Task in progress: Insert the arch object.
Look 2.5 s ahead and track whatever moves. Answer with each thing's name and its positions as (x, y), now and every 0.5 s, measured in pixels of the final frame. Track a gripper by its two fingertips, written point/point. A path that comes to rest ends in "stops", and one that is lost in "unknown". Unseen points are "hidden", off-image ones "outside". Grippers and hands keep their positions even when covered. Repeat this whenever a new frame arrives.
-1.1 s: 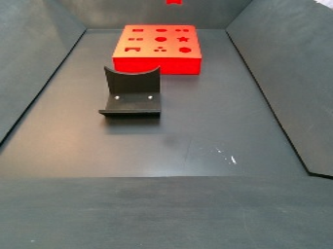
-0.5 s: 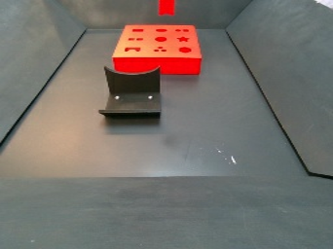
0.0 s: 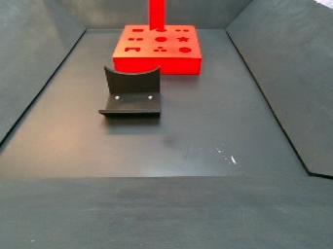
red arch peg: (157, 15) (146, 20) (135, 24) (130, 25) (131, 27) (132, 32)
robot gripper: outside outside outside (118, 2)/(137, 1) (119, 6)/(138, 5) (121, 18)/(140, 17)

